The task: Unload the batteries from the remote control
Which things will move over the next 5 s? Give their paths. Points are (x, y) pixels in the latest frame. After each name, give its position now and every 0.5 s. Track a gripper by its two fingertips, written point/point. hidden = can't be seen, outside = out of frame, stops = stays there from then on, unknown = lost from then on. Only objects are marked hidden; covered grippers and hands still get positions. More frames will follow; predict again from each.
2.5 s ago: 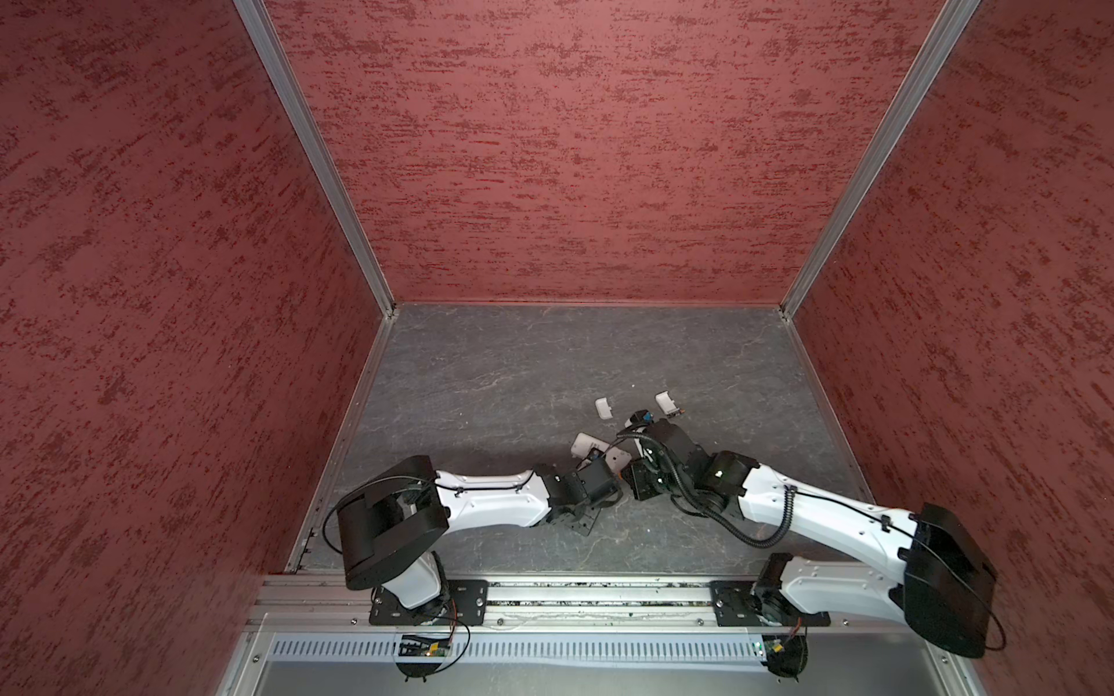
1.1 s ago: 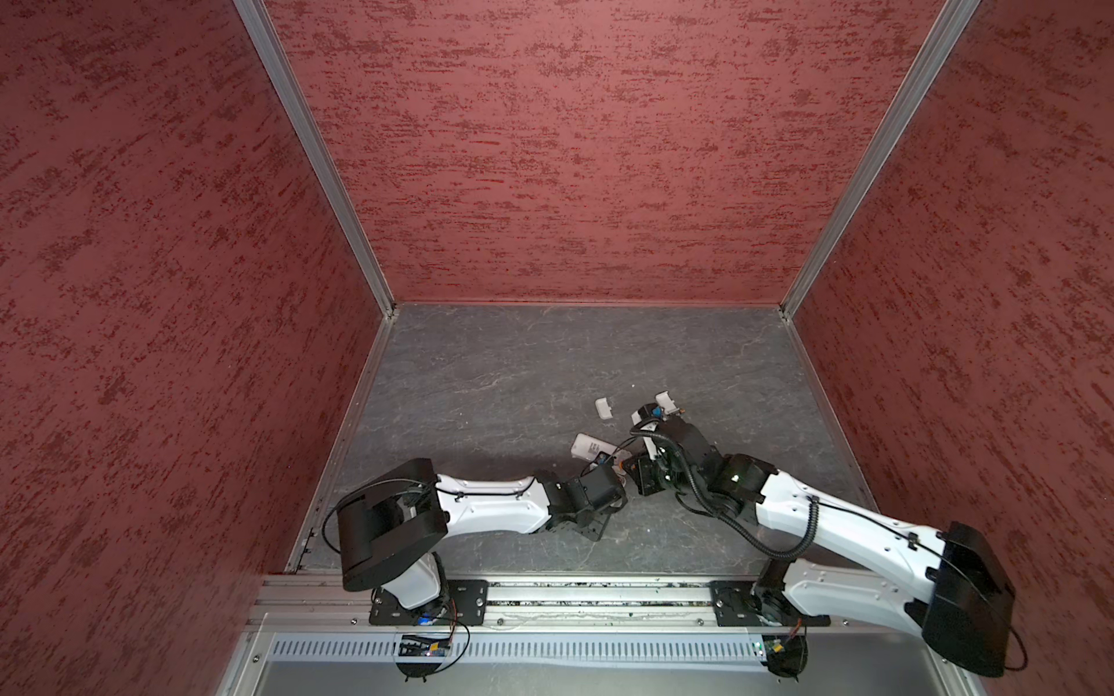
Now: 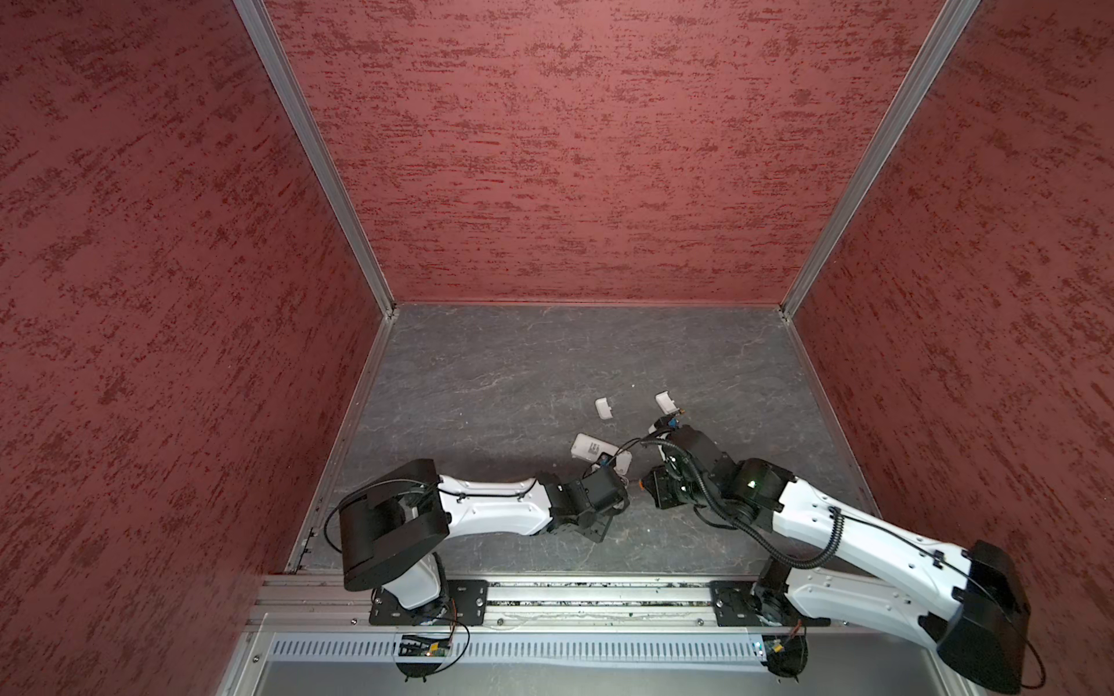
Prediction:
orange and black screwdriver: (641, 484) (641, 484) (635, 459) (644, 473) (648, 483) (642, 482) (639, 480) (639, 480) hidden hidden (637, 482)
robot's right gripper: (644, 482)/(651, 480) (642, 482)/(649, 480) (632, 454)/(639, 452) (647, 473)/(655, 471) (649, 483)/(656, 481) (642, 480)/(649, 479) (641, 481)/(648, 479) (636, 477)/(643, 475) (636, 469)/(643, 466) (636, 464)/(644, 462) (642, 483)/(650, 481)

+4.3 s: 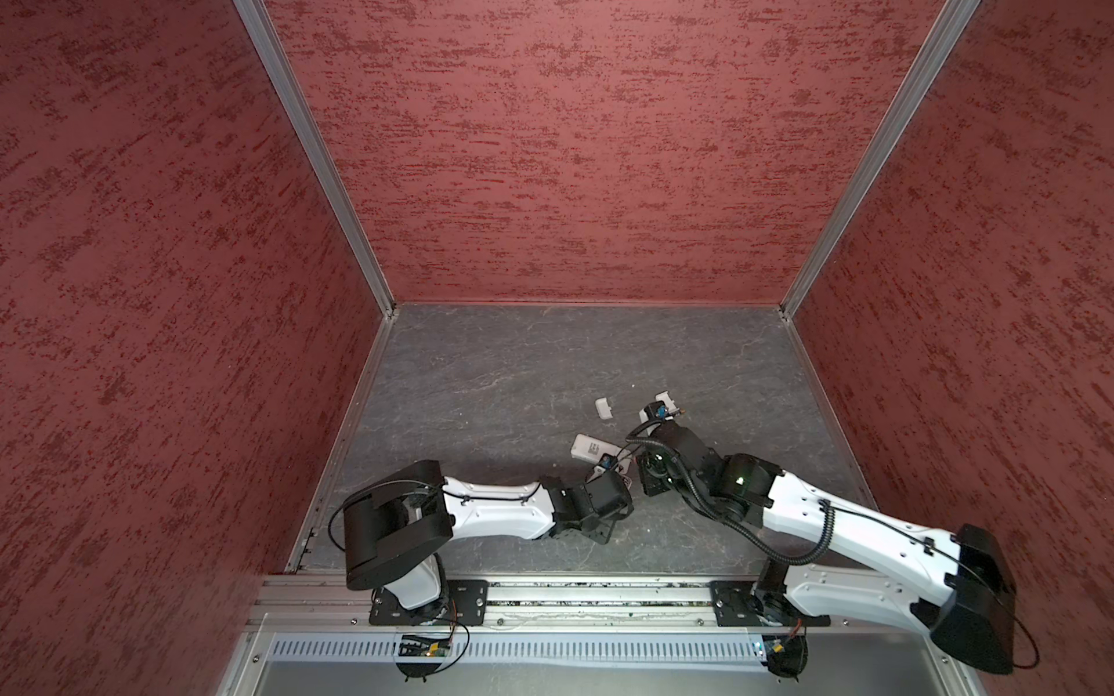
robot's right gripper: (638, 459)/(645, 457) (636, 477)/(644, 475) (645, 484)/(653, 482) (643, 479)/(651, 477) (636, 475)/(643, 473) (631, 472)/(639, 470) (644, 480)/(652, 478) stops

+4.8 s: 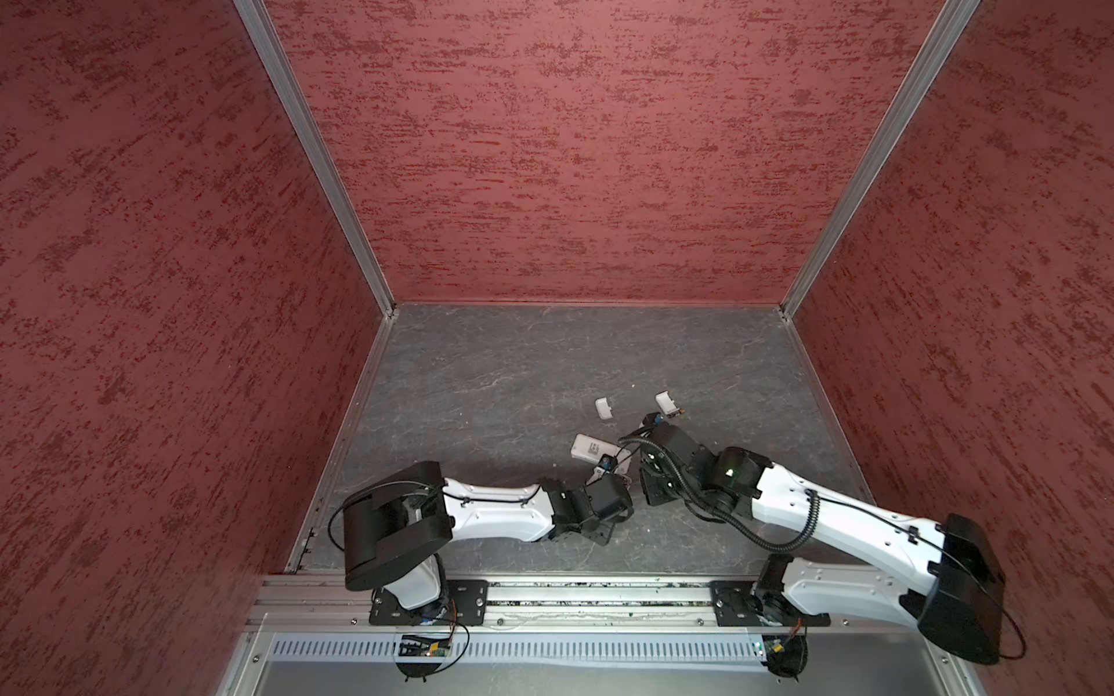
robot's right gripper: (643, 478)/(650, 476) (642, 477)/(650, 475) (635, 468)/(643, 466) (608, 441)/(615, 439) (651, 451)/(659, 451) (661, 457)/(669, 458) (663, 459)/(671, 460) (643, 472)/(651, 471) (631, 474)/(638, 473) stops

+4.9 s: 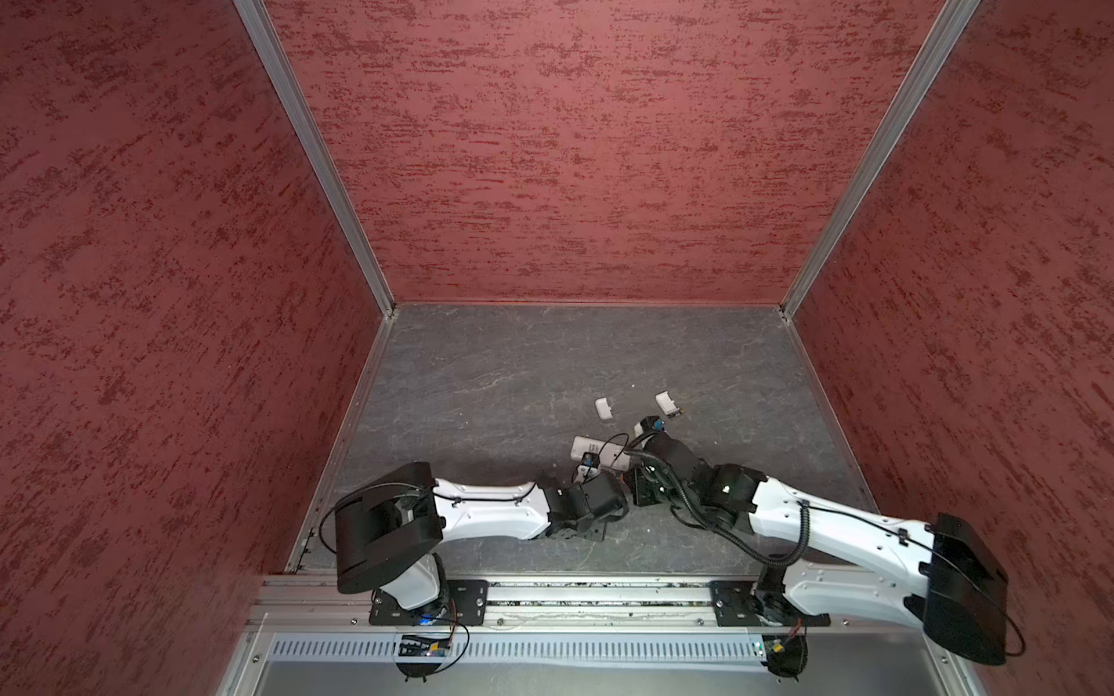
orange and black screwdriver: hidden hidden hidden (630, 501) (631, 506) (630, 509) (628, 510) (626, 509) (612, 495) (632, 474) (660, 451)
robot's left gripper: (575, 518)/(599, 524) (575, 518)/(599, 524) (577, 519)/(600, 523) (577, 520)/(599, 522) (578, 520)/(599, 522) (579, 520)/(598, 522) (579, 520)/(596, 521) (578, 520)/(601, 521) (532, 536)/(558, 534) (507, 535)/(533, 528) (511, 499)/(536, 492)
robot's right gripper: (625, 477)/(632, 476) (626, 485)/(634, 485) (624, 490)/(631, 489) (627, 497)/(634, 497) (626, 502)/(633, 501) (623, 506)/(630, 504) (623, 506)/(629, 504) (622, 506)/(628, 504) (613, 501)/(620, 498) (594, 490)/(601, 487) (637, 456)/(644, 456)

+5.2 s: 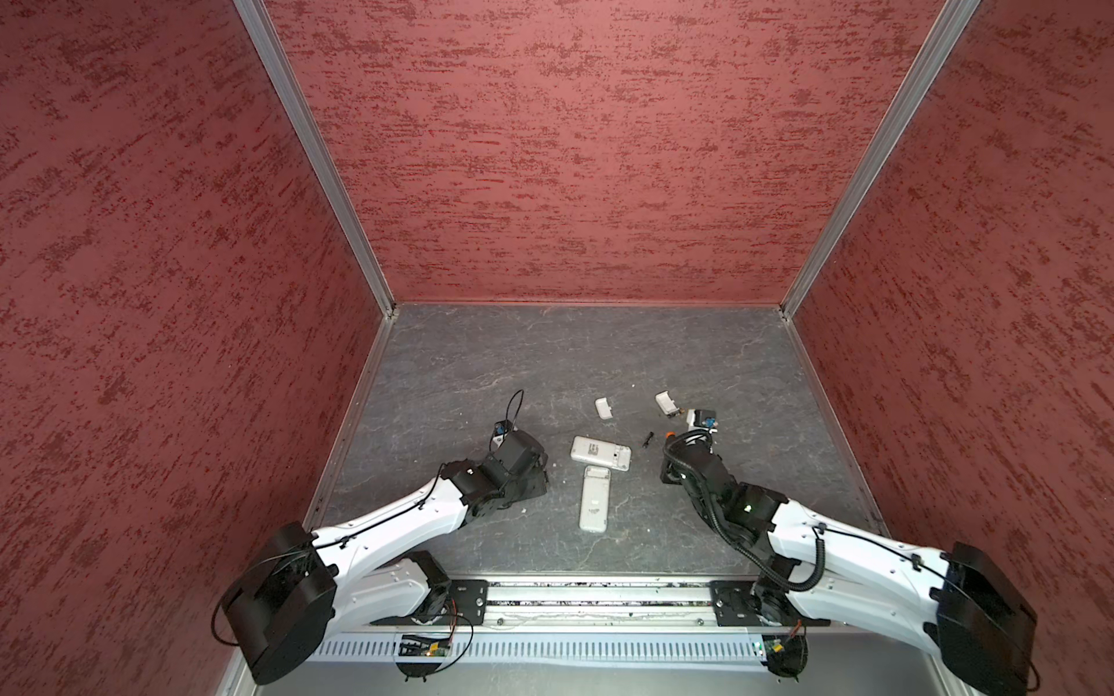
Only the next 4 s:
orange and black screwdriver: (672, 442) hidden hidden (696, 458) stops
robot's left gripper: (518, 482)/(542, 476) (511, 451)/(536, 444) (496, 431)/(522, 423) (463, 413)/(499, 397) (413, 396)/(456, 380) (417, 398)/(459, 387) (433, 388)/(473, 384) stops
robot's right gripper: (667, 442)/(675, 443) (708, 441)/(715, 444) (698, 443)/(715, 451) (691, 430)/(727, 448) (732, 383)/(775, 402) (751, 394)/(796, 410) (737, 395)/(780, 406) (736, 383)/(779, 394) (736, 383)/(779, 394)

